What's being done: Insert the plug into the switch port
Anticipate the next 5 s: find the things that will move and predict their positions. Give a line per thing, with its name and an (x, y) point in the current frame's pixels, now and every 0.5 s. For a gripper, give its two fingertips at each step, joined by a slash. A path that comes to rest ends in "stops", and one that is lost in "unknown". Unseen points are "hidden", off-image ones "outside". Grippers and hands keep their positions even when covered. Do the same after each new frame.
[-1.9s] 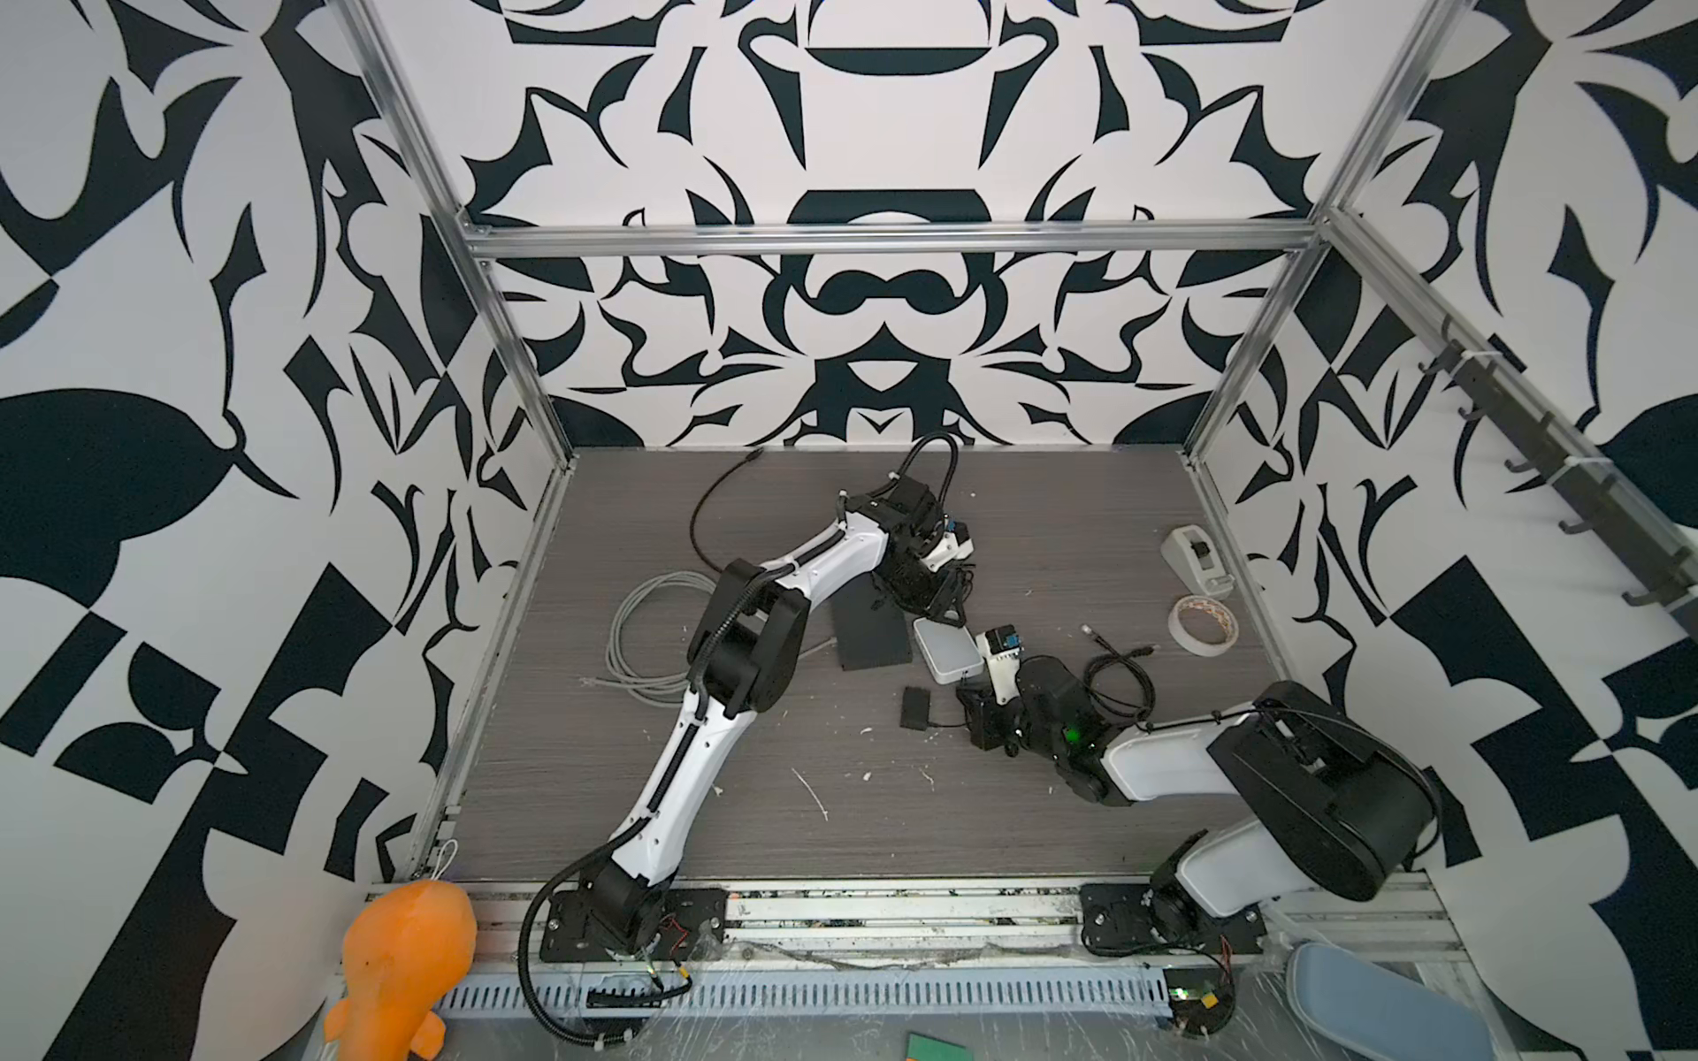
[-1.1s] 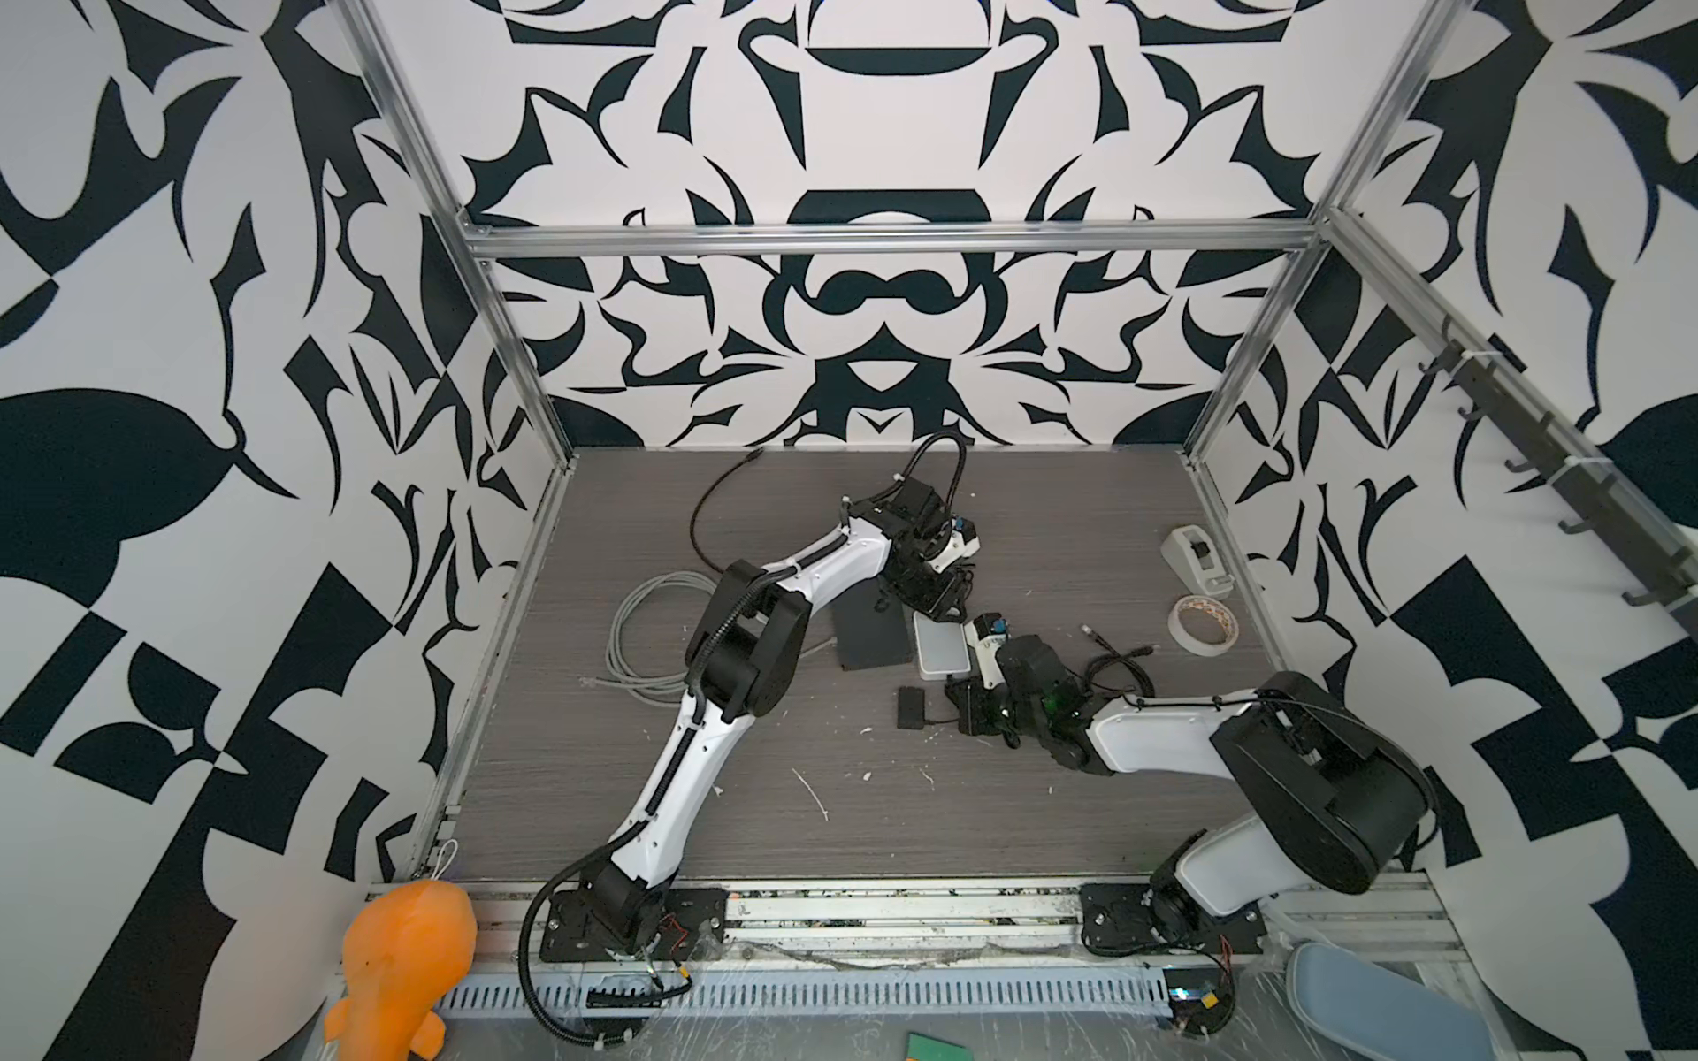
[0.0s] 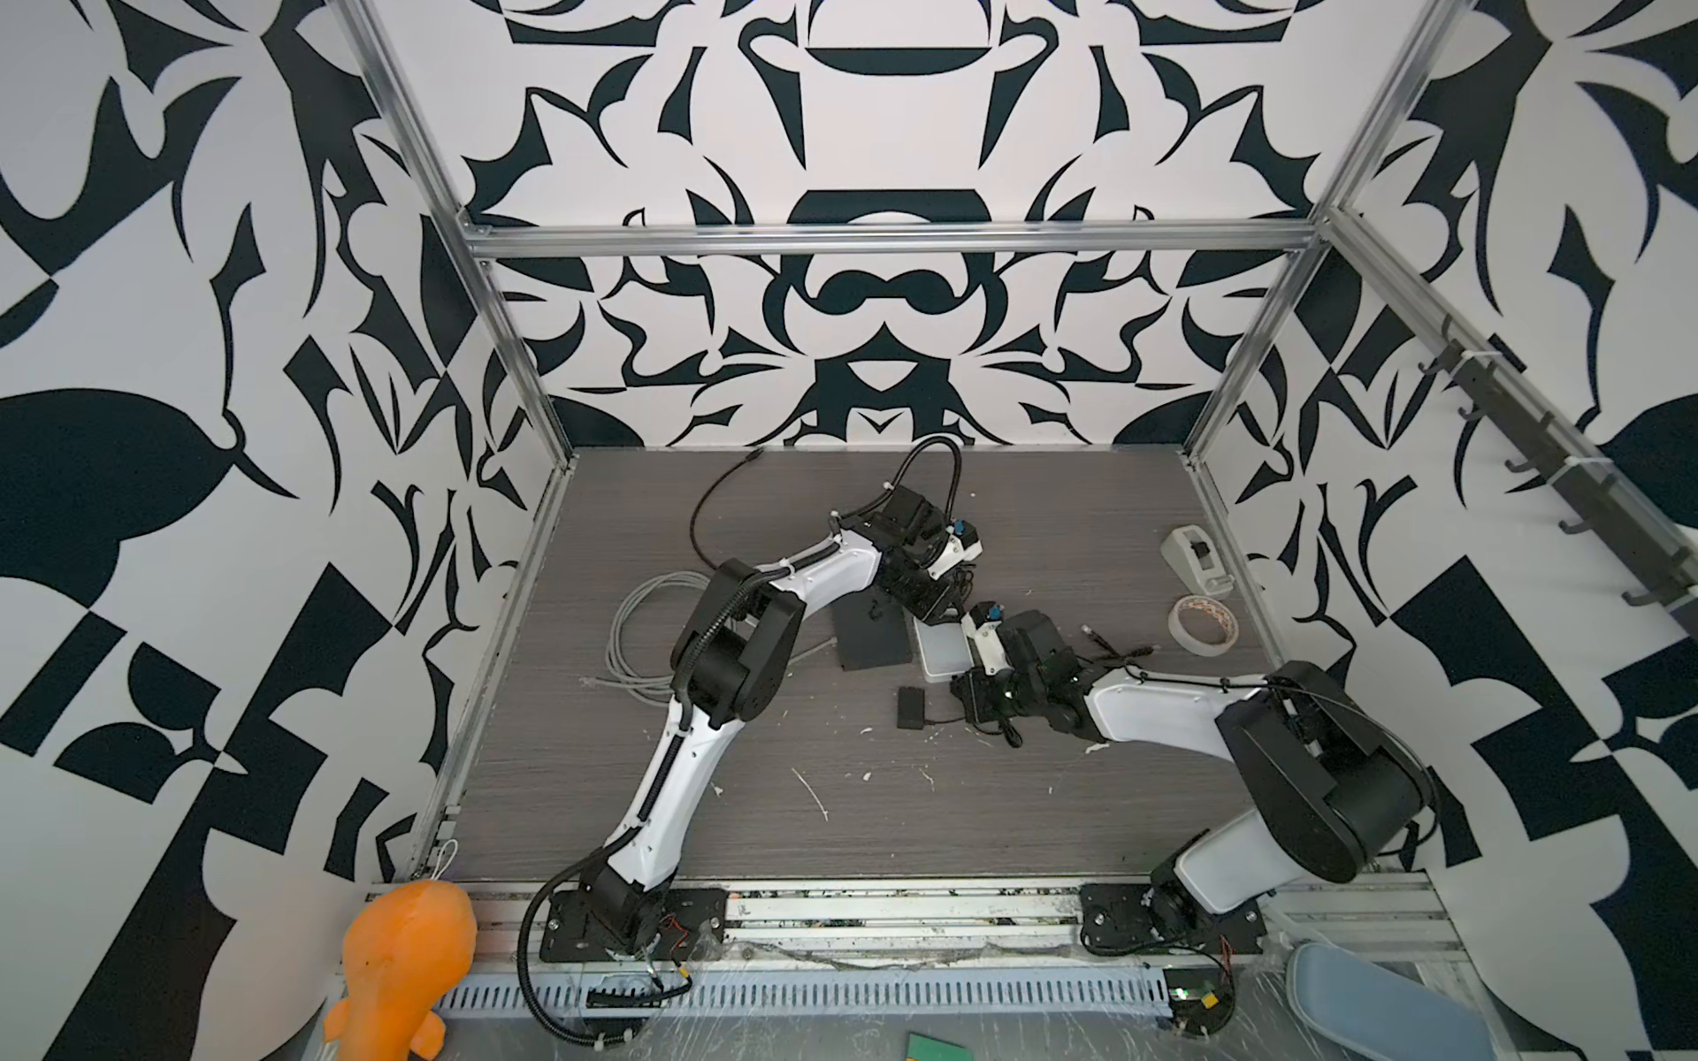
small white network switch: (942, 647) (947, 650) (947, 650) (952, 650) (960, 650) (1006, 658) stops
coiled black ethernet cable: (1117, 684) (1117, 684) (1117, 684) (1117, 684) (1117, 684) (1119, 683) (1130, 679) (1115, 669) (1014, 656) (924, 645) (915, 647)
robot's left gripper: (950, 616)/(962, 626) (940, 618)/(957, 626) (919, 600)/(946, 607) (897, 638)/(926, 634) (928, 666)/(959, 663) (978, 668)/(1009, 668) (947, 656)/(980, 658) (921, 607)/(955, 607) (849, 587)/(880, 579) (876, 613)/(894, 603) (884, 611)/(898, 604)
robot's right gripper: (961, 690)/(961, 690) (974, 696)/(991, 695) (992, 688)/(1015, 691) (975, 643)/(998, 653) (1005, 641)/(1029, 653) (1108, 647)/(1132, 667) (1109, 653)/(1128, 670) (1114, 633)/(1115, 633) (930, 635)/(931, 635) (895, 636)/(895, 636) (886, 637)/(886, 637)

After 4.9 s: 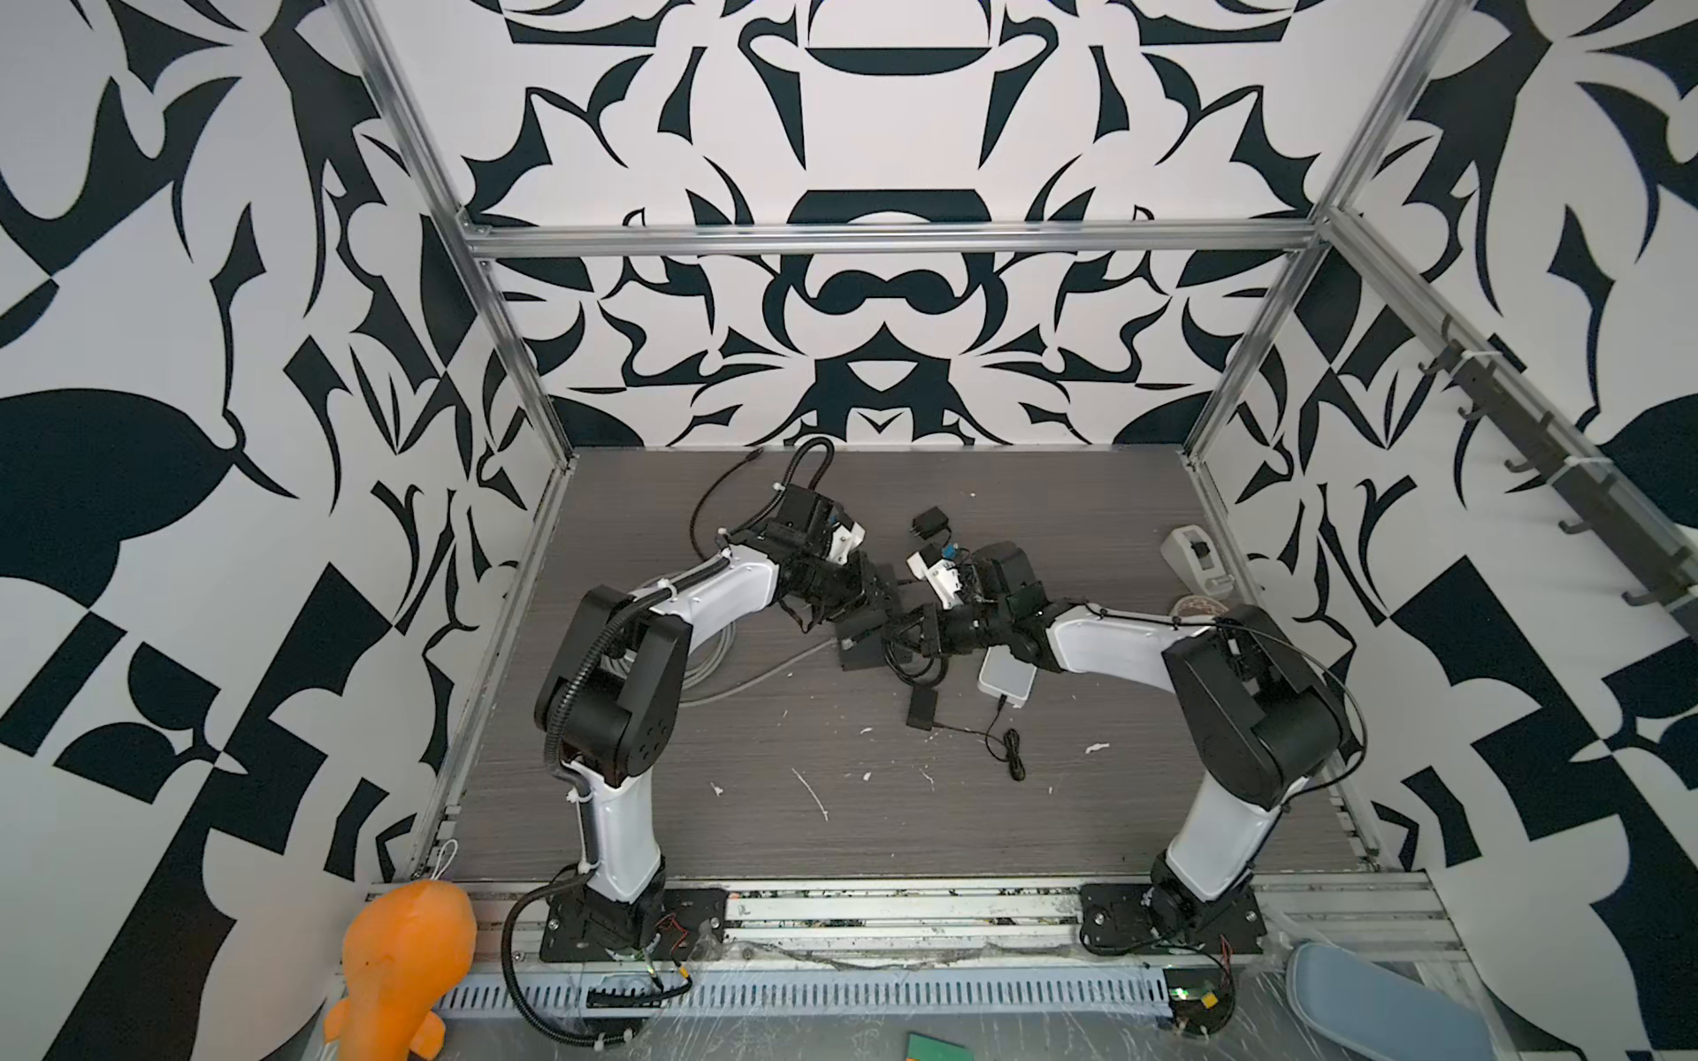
coiled black ethernet cable: (915, 647) (912, 644) (908, 649) (905, 662) (906, 664) (901, 671) (892, 677) (887, 675) (882, 663) stops
robot's left gripper: (886, 610)/(899, 603) (892, 604)/(897, 602) (897, 606)/(902, 607) (902, 618)/(907, 620) (908, 625)/(913, 627) (903, 627)/(908, 630) (881, 632)/(901, 640) (893, 634)/(909, 637) (905, 628)/(913, 630) (905, 632)/(908, 633) (897, 635)/(901, 636)
robot's right gripper: (886, 639)/(887, 639) (880, 633)/(884, 633) (948, 592)/(956, 598) (920, 589)/(929, 601) (904, 591)/(915, 605) (909, 612)/(910, 613) (913, 617)/(913, 618) (918, 617)/(919, 617) (916, 610)/(916, 610) (918, 613)/(918, 613) (925, 601)/(935, 608)

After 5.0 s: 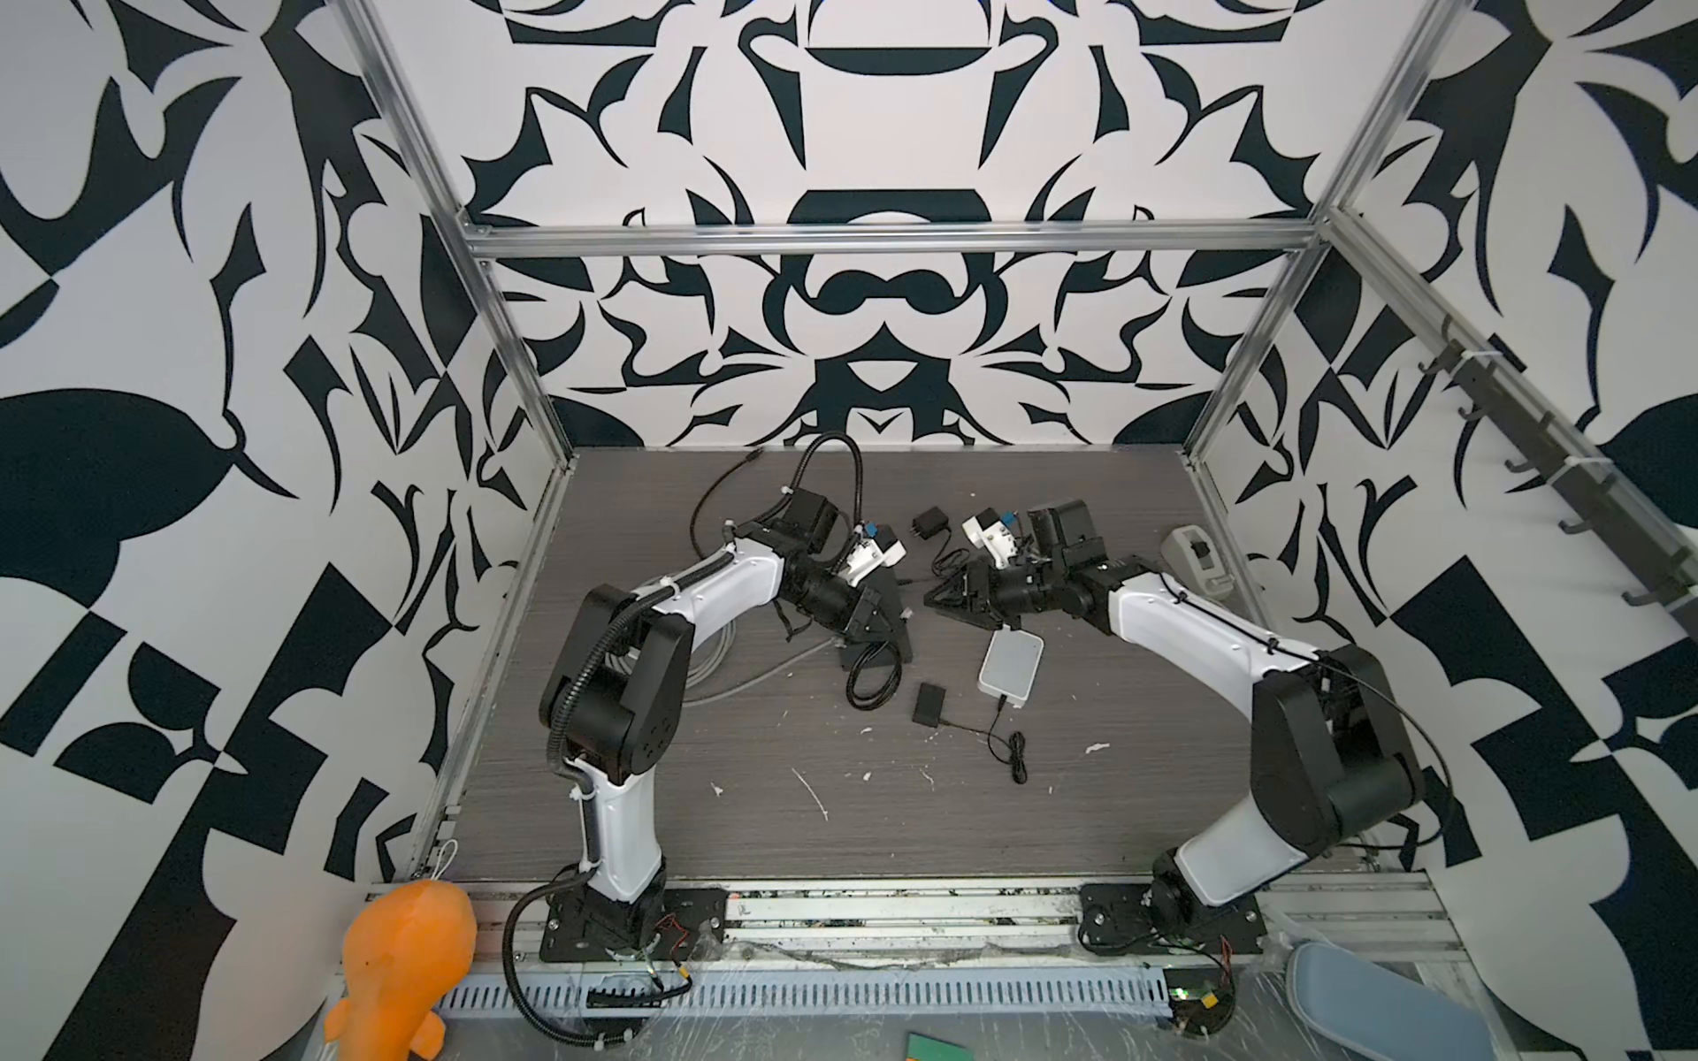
black power adapter: (929, 703) (929, 703) (929, 703) (929, 703) (929, 703) (929, 703) (929, 703) (930, 705) (949, 714) stops
coiled black ethernet cable: (873, 671) (873, 669) (873, 667) (876, 664) (883, 673) (876, 687) (862, 704) (864, 710) (880, 705) (905, 700) (913, 698)
robot's left gripper: (897, 635)/(901, 636) (902, 638)/(905, 639) (903, 636)/(907, 638) (902, 634)/(916, 639) (911, 637)/(915, 639) (906, 639)/(910, 641) (900, 672)/(904, 675) (905, 676)/(909, 680) (925, 674)/(928, 678) (943, 665)/(946, 669) (946, 660)/(949, 665)
robot's right gripper: (925, 601)/(935, 608) (907, 612)/(918, 620) (911, 616)/(912, 616) (922, 625)/(922, 626) (926, 624)/(926, 625) (945, 622)/(954, 632) (990, 642)/(1035, 661) (979, 661)/(1037, 671) (983, 673)/(1026, 667) (978, 667)/(1016, 660) (976, 648)/(1008, 650)

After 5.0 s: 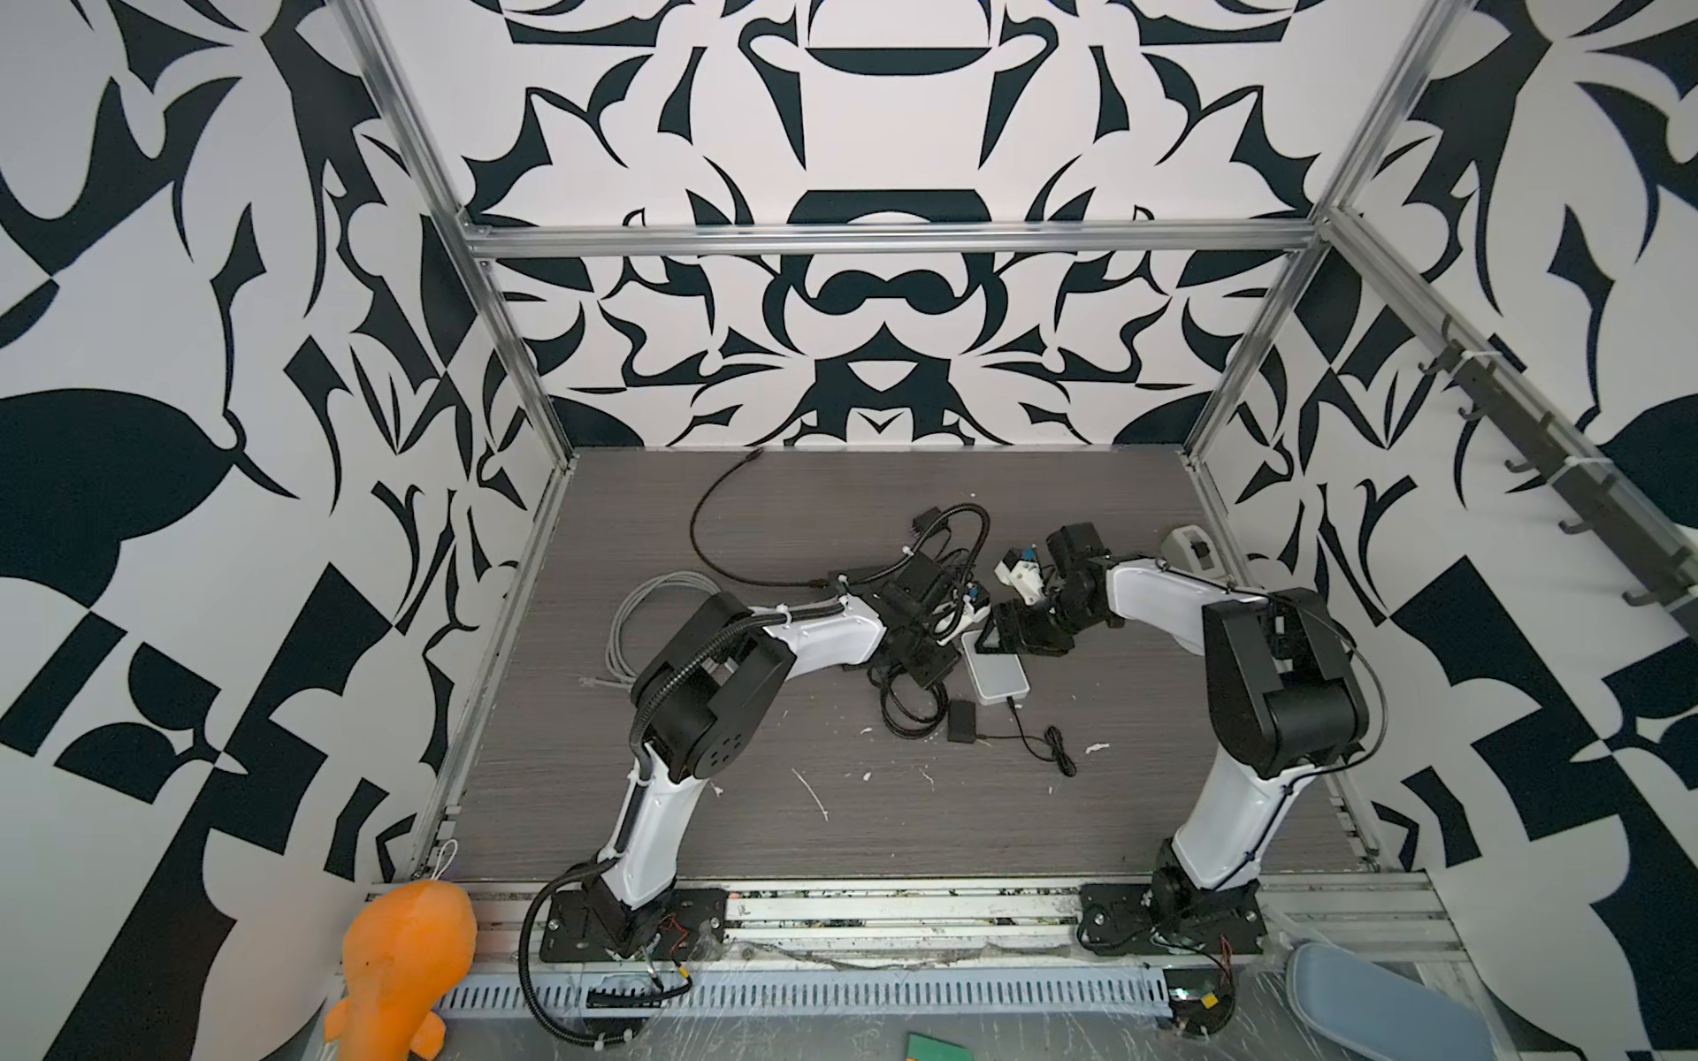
small white network switch: (995, 666) (990, 663) (987, 660) (987, 660) (987, 660) (996, 663) (1017, 670) (1022, 670) (1025, 666) (1043, 650) (1051, 639)
coiled black ethernet cable: (913, 698) (913, 701) (913, 703) (913, 703) (913, 703) (917, 701) (929, 696) (933, 692) (937, 682) (952, 652) (960, 639)
robot's left gripper: (946, 660)/(949, 665) (942, 662)/(946, 667) (941, 660)/(945, 664) (944, 660)/(948, 665) (945, 661)/(949, 665) (945, 661)/(949, 666) (966, 661)/(978, 674) (922, 603)/(949, 616) (841, 578)/(873, 584) (827, 571)/(859, 576) (829, 572)/(861, 579)
robot's right gripper: (976, 648)/(1008, 650) (968, 639)/(989, 637) (966, 642)/(988, 639) (963, 646)/(984, 639) (962, 647)/(981, 639) (960, 648)/(981, 639) (988, 645)/(1018, 649) (1012, 642)/(1058, 650) (1000, 690)/(1051, 685) (1028, 657)/(1077, 660) (1020, 616)/(1078, 622)

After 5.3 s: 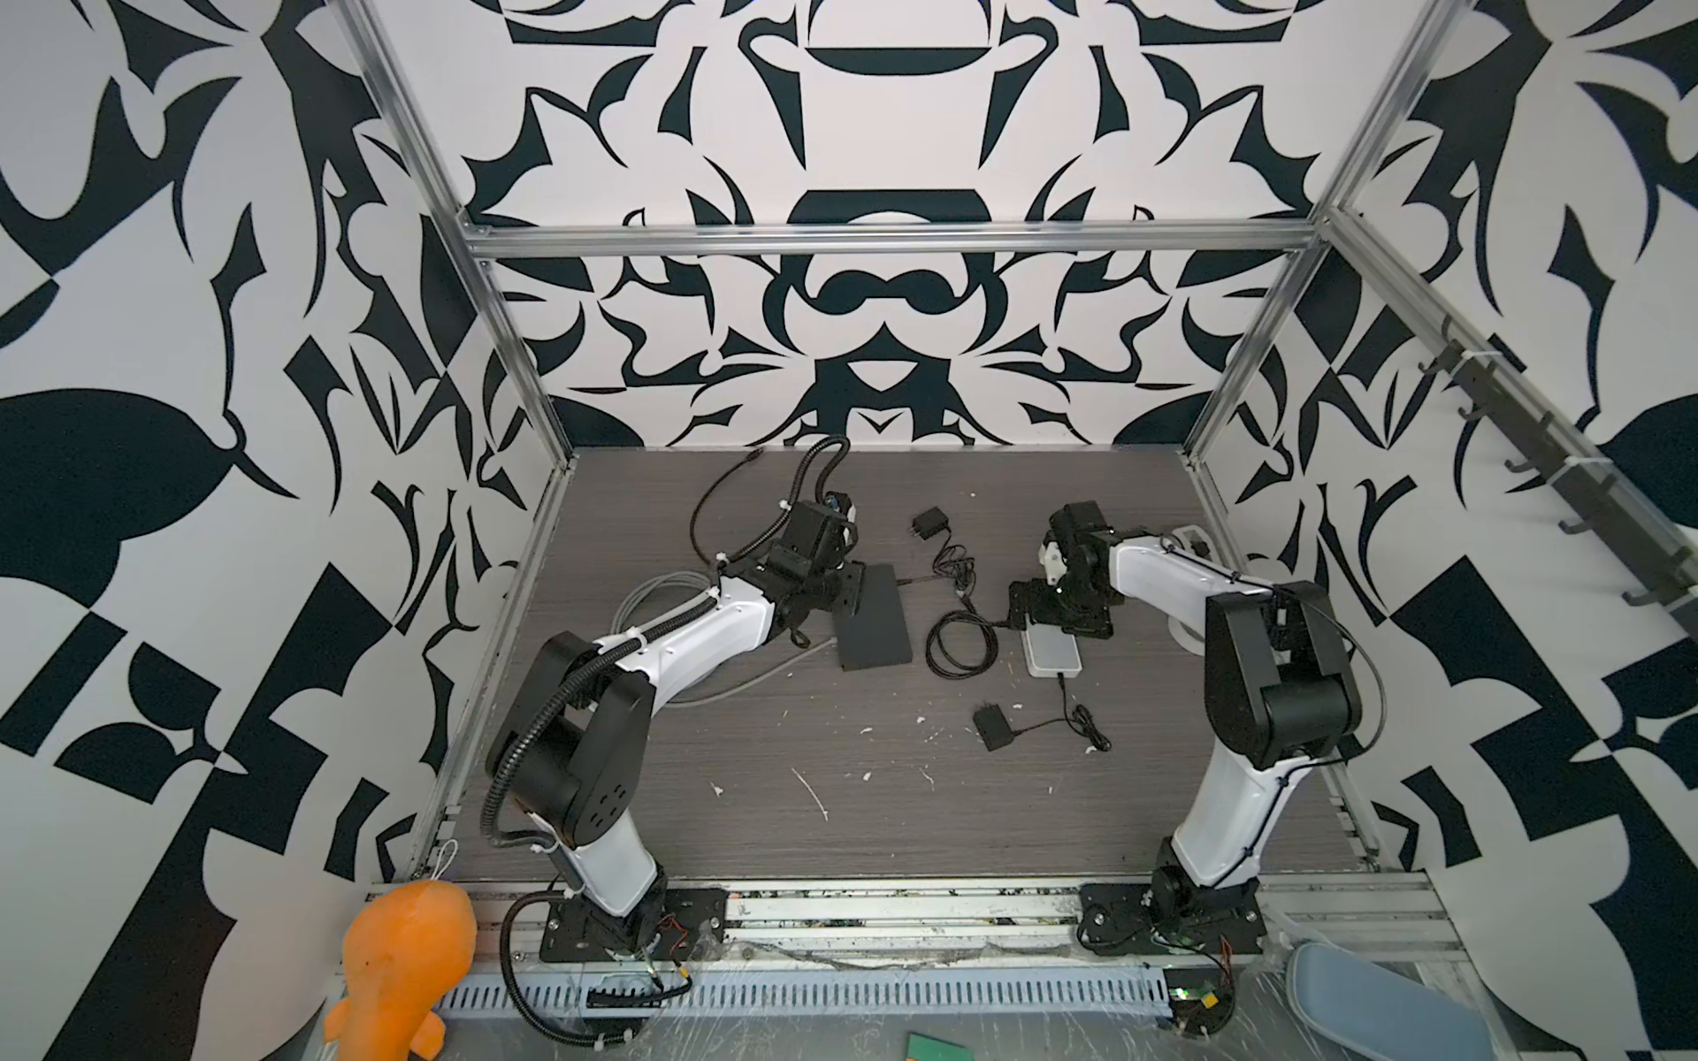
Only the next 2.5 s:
robot's left gripper: (829, 573)/(862, 580) (829, 574)/(861, 581) (817, 572)/(858, 580) (633, 585)/(702, 570) (585, 633)/(650, 611) (607, 617)/(670, 601)
robot's right gripper: (1011, 625)/(1070, 632) (1020, 627)/(1064, 631) (1012, 607)/(1070, 615) (1069, 616)/(1134, 625) (1086, 649)/(1154, 653) (1063, 609)/(1127, 607)

